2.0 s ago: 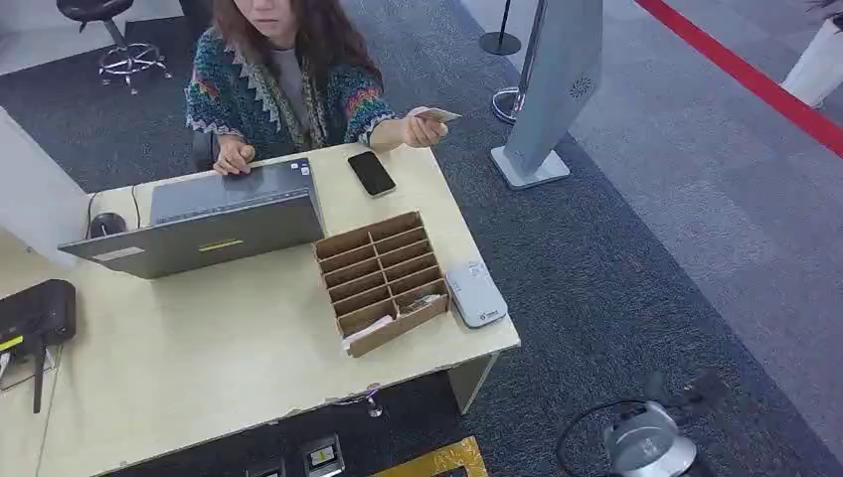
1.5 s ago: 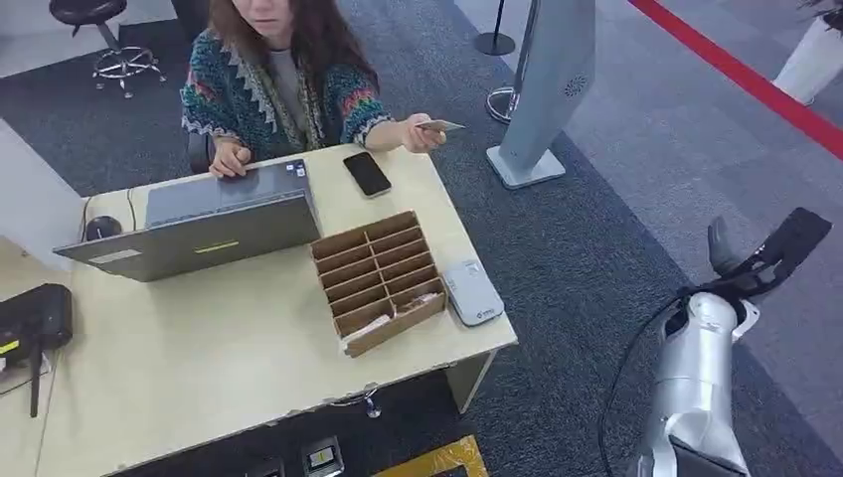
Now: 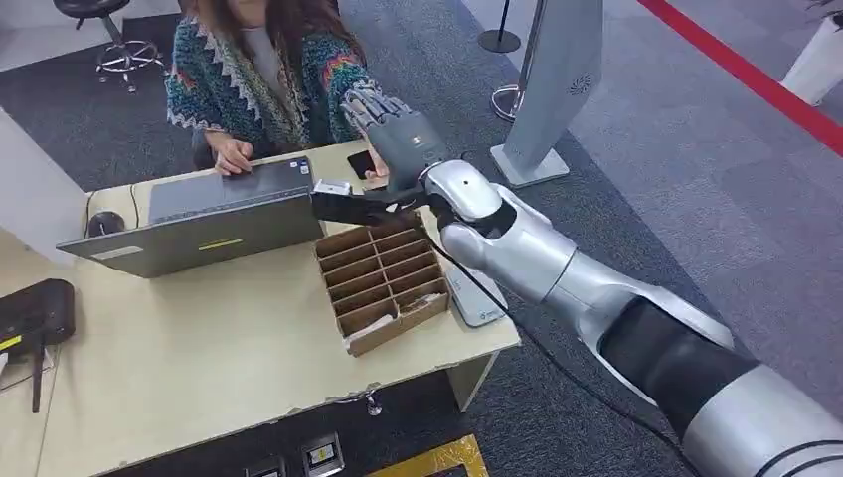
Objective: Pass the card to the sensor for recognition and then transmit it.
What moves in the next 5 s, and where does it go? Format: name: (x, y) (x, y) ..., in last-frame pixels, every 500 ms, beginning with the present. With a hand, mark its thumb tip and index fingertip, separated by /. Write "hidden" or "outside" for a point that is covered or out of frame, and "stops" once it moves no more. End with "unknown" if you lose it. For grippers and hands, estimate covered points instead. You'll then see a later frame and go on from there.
tan printed card: hidden hidden hidden hidden hidden (400, 157) (415, 166) (443, 188) (480, 231) (494, 255) (486, 271)
five-fingered robot hand: (356, 192)/(342, 105) (358, 190)/(344, 110) (369, 177)/(356, 110) (384, 161)/(375, 109) (388, 162)/(381, 118) (392, 163)/(386, 127) (409, 173)/(407, 142) (437, 195)/(439, 167) (474, 237)/(478, 211) (487, 263)/(490, 237) (479, 278)/(485, 255)
human hand on the right: (374, 170)/(369, 177) (376, 172)/(370, 181) (387, 170)/(380, 179) (385, 154)/(379, 165) (344, 131)/(340, 143) (302, 108)/(300, 121) (303, 73)/(297, 84) (326, 39)/(316, 47) stops

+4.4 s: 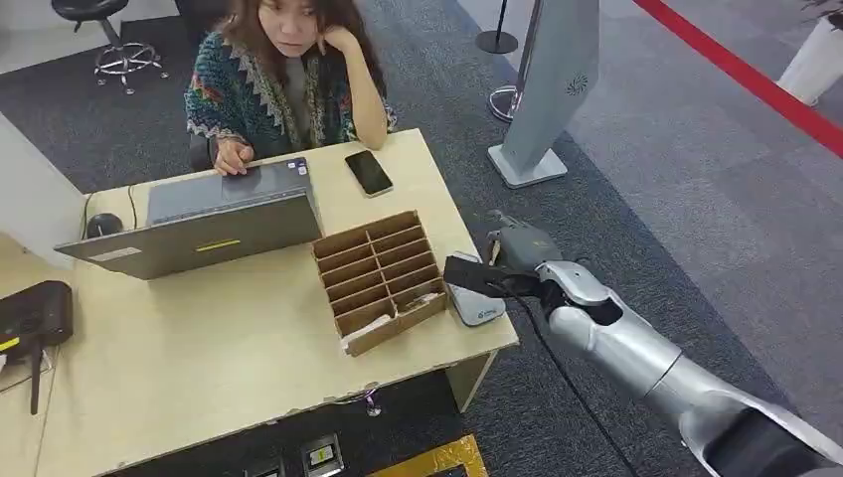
tan printed card: (495, 252) (487, 268) (480, 281) (478, 277) (483, 226) (459, 144) (413, 109) hidden (340, 200) stops
five-fingered robot hand: (489, 260)/(491, 233) (481, 275)/(486, 252) (473, 288)/(481, 266) (472, 285)/(478, 262) (474, 234)/(479, 208) (449, 152)/(455, 123) (404, 117)/(405, 86) (376, 129)/(374, 89) (359, 162)/(365, 90) (374, 232)/(386, 137) (410, 293)/(415, 204)
human hand on the right: (327, 38)/(320, 51) (326, 39)/(319, 52) (325, 40)/(319, 53) (325, 40)/(320, 53) (324, 36)/(317, 48) (358, 66)/(357, 72) (397, 113)/(407, 121) (378, 119)/(379, 132) (356, 162)/(348, 174) (281, 104)/(266, 109) (317, 29)/(310, 40)

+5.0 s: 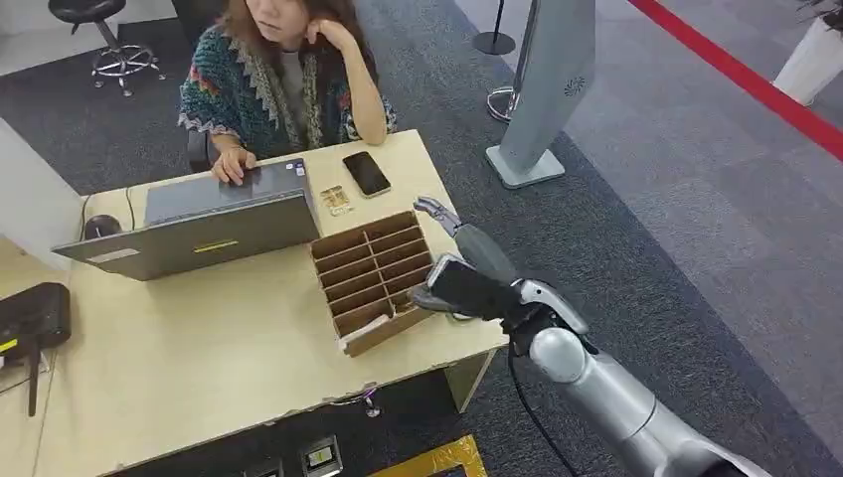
small gray card: (416, 304) hidden hidden hidden hidden hidden hidden hidden (415, 312) (414, 275) (408, 169)
five-fingered robot hand: (410, 293)/(415, 204) (392, 323)/(387, 241) (380, 339)/(373, 260) (384, 343)/(378, 264) (393, 339)/(388, 265) (402, 333)/(396, 265) (411, 328)/(402, 270) (410, 326)/(407, 278) (410, 323)/(412, 287) (407, 275)/(408, 245) (402, 170)/(404, 140)

